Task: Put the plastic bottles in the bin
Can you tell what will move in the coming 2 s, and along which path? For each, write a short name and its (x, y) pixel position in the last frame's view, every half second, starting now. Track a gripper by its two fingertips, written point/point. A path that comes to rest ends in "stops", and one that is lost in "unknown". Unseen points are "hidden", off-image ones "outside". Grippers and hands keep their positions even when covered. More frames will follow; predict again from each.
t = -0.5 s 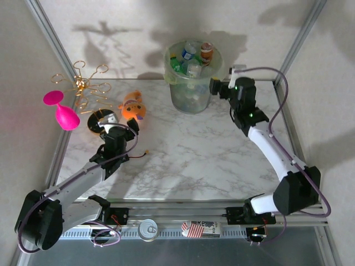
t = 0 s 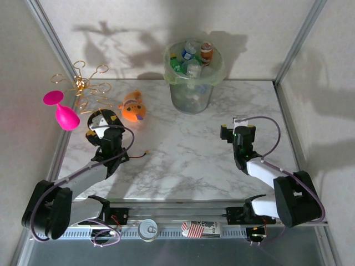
robot's left gripper: (92, 129)/(111, 118) (94, 129)/(113, 120) (92, 132)/(111, 124) stops
robot's right gripper: (226, 126)/(246, 126) (237, 124)/(256, 126) (243, 126)/(262, 131) stops

